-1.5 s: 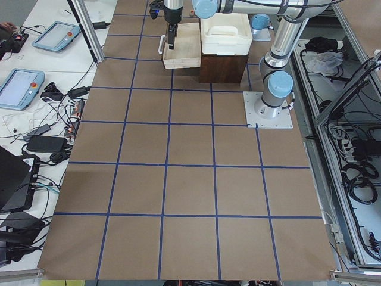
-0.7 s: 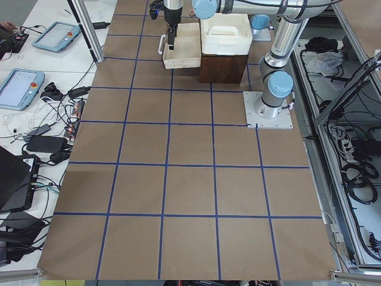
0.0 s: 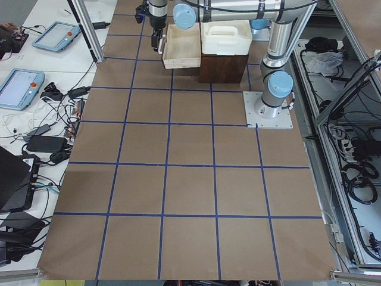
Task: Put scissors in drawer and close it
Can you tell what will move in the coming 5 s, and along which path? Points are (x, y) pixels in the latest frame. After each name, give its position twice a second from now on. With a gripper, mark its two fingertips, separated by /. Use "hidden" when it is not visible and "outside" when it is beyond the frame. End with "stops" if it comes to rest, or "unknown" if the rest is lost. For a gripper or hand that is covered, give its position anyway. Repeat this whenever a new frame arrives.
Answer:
robot's left gripper: (156, 52)/(160, 39) (148, 55)/(152, 43) (146, 57)/(151, 45) (154, 56)/(158, 43) (168, 50)/(170, 37) (170, 50)/(171, 36) stops
robot's right gripper: outside outside outside (195, 0)/outside (193, 3)/(182, 2) (197, 6)/(186, 6) (198, 7)/(189, 8) (201, 7)/(192, 8) stops

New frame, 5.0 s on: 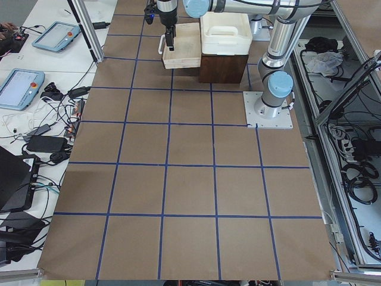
orange-handled scissors: hidden hidden hidden hidden hidden (177, 5) (179, 16) (180, 30) (182, 40) (184, 44) (184, 47)
robot's right gripper: (199, 8)/(192, 8) (197, 8)/(194, 8) (193, 2)/(190, 2) outside outside outside (178, 15)/(174, 14) (183, 31)/(178, 31) (185, 38)/(181, 38) (187, 43)/(183, 43) (188, 44)/(183, 44)

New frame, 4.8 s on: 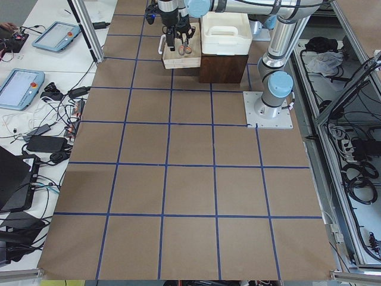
robot's left gripper: (173, 51)/(175, 38) (173, 51)/(175, 38) (172, 51)/(174, 38) (163, 51)/(165, 38) (153, 49)/(156, 36) (148, 58)/(153, 46) (145, 66)/(149, 54) (146, 70)/(150, 59) (150, 71)/(153, 59) (154, 71)/(157, 58) (157, 70)/(160, 58)
robot's right gripper: (188, 43)/(183, 44) (189, 43)/(182, 43) (191, 39)/(177, 38) (183, 15)/(169, 11) outside outside outside outside outside outside outside

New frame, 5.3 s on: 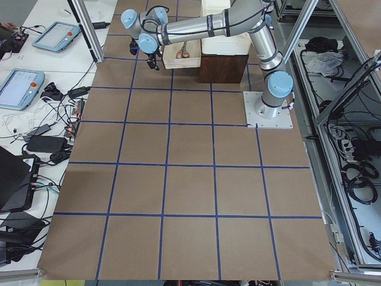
orange-handled scissors: (183, 50) (184, 50) (186, 50) (187, 50) (188, 50) stops
wooden drawer with white handle: (182, 46) (184, 46) (185, 46) (187, 46) (188, 46) stops
robot's left gripper: (158, 70)/(160, 57) (160, 70)/(162, 57) (163, 69)/(164, 57) (165, 70)/(166, 57) (166, 70)/(168, 57) (167, 69)/(168, 57) (162, 69)/(163, 57) (159, 62)/(160, 51) (162, 54)/(162, 43) (166, 49)/(165, 39) (169, 49)/(167, 39)

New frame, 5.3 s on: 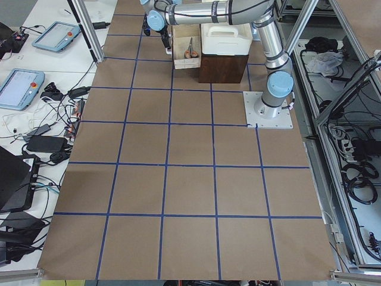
orange-handled scissors: (191, 50) (193, 50) (195, 50) (197, 50) (199, 50) hidden hidden hidden hidden hidden hidden
wooden drawer with white handle: (191, 46) (193, 46) (195, 46) (198, 46) (200, 45) (202, 45) (205, 45) (208, 45) (212, 45) stops
robot's left gripper: (170, 49)/(168, 39) (173, 49)/(171, 39) (175, 48)/(173, 38) (177, 48)/(175, 38) (179, 48)/(177, 38) (182, 47)/(179, 37) (185, 45)/(182, 35) (188, 45)/(186, 35) (193, 44)/(190, 34) (197, 42)/(194, 33) (198, 42)/(195, 33)

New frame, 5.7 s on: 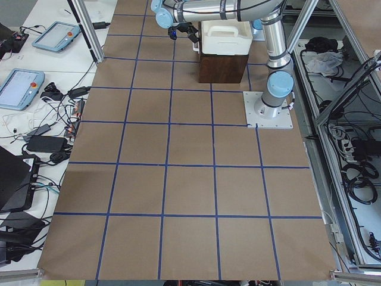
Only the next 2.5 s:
robot's left gripper: (201, 42)/(197, 32) (198, 40)/(194, 30) (182, 41)/(181, 29) (167, 41)/(169, 28) (162, 45)/(164, 33) (168, 44)/(170, 32)

